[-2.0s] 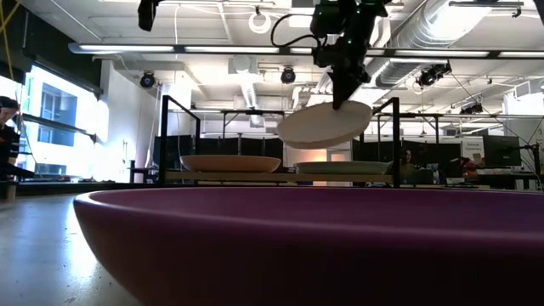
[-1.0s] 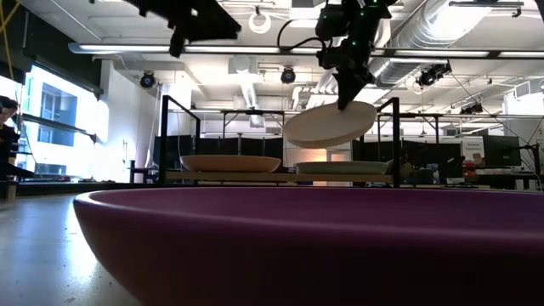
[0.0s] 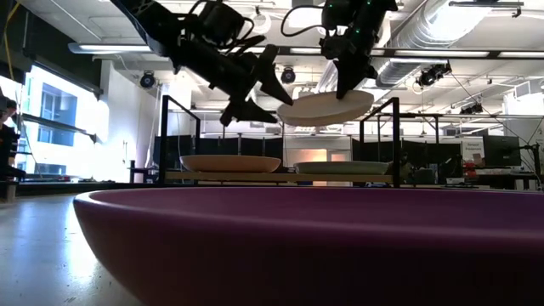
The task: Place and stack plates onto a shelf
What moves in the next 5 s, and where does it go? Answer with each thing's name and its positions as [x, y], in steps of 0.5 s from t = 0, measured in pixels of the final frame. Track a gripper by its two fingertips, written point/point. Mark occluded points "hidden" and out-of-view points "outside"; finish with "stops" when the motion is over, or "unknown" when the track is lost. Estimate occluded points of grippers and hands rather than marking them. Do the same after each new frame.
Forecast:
beige plate: [326, 109] [322, 108] [317, 106] [317, 99] [326, 105] [336, 130] [343, 152] [344, 163] stops
robot's left gripper: [276, 120]/[291, 103] [279, 116]/[280, 115] [278, 116]/[278, 116] [274, 121]/[275, 121] [291, 125]/[291, 125] [296, 141]/[296, 141] [297, 144]/[301, 143] [288, 107]/[297, 101] outside outside outside
robot's right gripper: [340, 100]/[340, 100] [340, 99]/[340, 99] [337, 85]/[342, 89] [361, 53]/[370, 59] [383, 19]/[393, 28] [384, 19]/[394, 29] [384, 19]/[394, 29] [385, 20]/[394, 29] [384, 28]/[390, 42] outside/[365, 16] [359, 1]/[358, 23]

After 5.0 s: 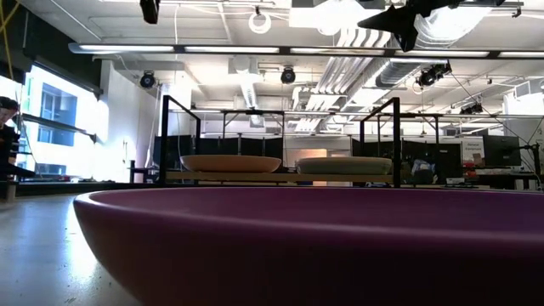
dark green plate: hidden hidden hidden hidden hidden hidden hidden hidden hidden [246, 113] [238, 135]
robot's right gripper: [359, 1]/[358, 23] [362, 2]/[362, 27] [542, 101]/[534, 117] outside outside outside outside [475, 54]/[475, 54] [311, 61]/[311, 61] [284, 126]/[284, 126] [268, 142]/[268, 142]

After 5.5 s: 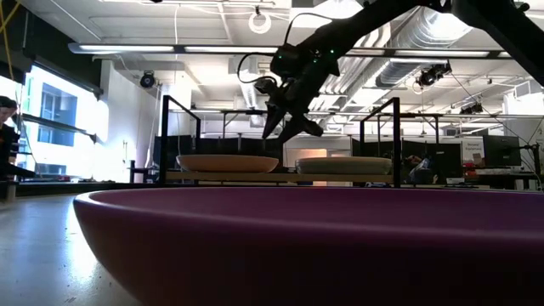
dark green plate: hidden hidden hidden hidden hidden hidden hidden [26, 104] [257, 78] [274, 105] [239, 128]
robot's left gripper: outside outside outside outside [170, 2]/outside outside outside [15, 132]/[15, 132] [228, 82]/[228, 82] [246, 101]/[246, 101] [215, 120]/[215, 120]
robot's right gripper: [264, 139]/[273, 147] [277, 123]/[288, 134] [303, 29]/[307, 52] outside outside/[333, 2] outside/[338, 18] [339, 1]/[340, 22] [339, 2]/[341, 23] outside/[338, 17] stops

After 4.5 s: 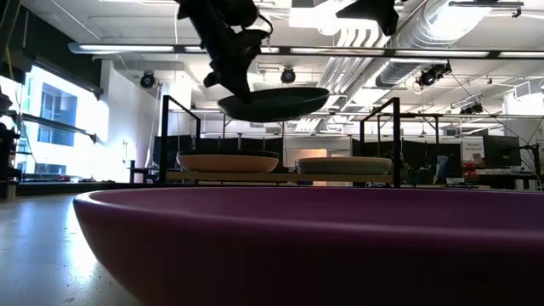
dark green plate: [274, 105] [239, 128] [231, 144] [230, 151] stops
purple plate: [340, 247] [340, 247] [340, 247] [340, 247] [340, 247] [340, 247] [340, 247] [340, 247] [383, 179] [426, 111] [441, 55]
robot's left gripper: [246, 101]/[246, 101] [215, 120]/[215, 120] [211, 122]/[212, 121] [218, 109]/[225, 107] outside outside outside outside outside outside outside
robot's right gripper: outside/[337, 14] outside/[337, 15] outside/[337, 14] outside/[337, 13] outside outside outside/[386, 12] [466, 99]/[479, 147] [465, 199]/[480, 226] [473, 174]/[473, 175] [460, 85]/[460, 85]

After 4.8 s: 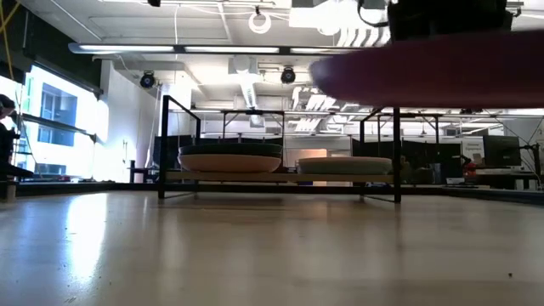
purple plate: [450, 71] [428, 30] [378, 14] [273, 88] [239, 126] [231, 140] [230, 146] stops
robot's left gripper: outside outside outside outside outside outside outside outside outside outside [165, 17]/[164, 5]
robot's right gripper: [454, 100]/[454, 100] [432, 78]/[432, 78] [376, 54]/[376, 54] [300, 86]/[300, 86] [269, 132]/[269, 132] [264, 132]/[266, 135] [287, 113]/[297, 121] [305, 35]/[309, 47] outside/[336, 2] outside outside

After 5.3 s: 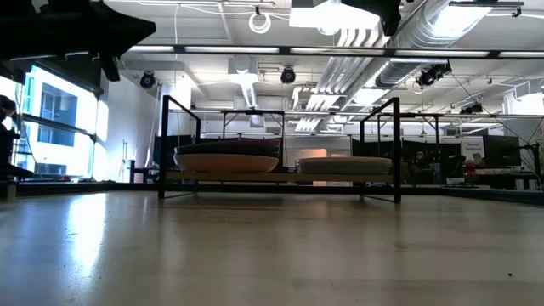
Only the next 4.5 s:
robot's left gripper: [158, 27]/[157, 26] [146, 54]/[146, 54] [142, 74]/[142, 74] [142, 74]/[142, 74] [142, 75]/[142, 75] [143, 75]/[143, 75] [142, 73]/[142, 73] stops
robot's right gripper: outside outside/[343, 2] [382, 11]/[379, 34] [425, 41]/[425, 42] [436, 52]/[436, 52] [435, 70]/[435, 70] stops

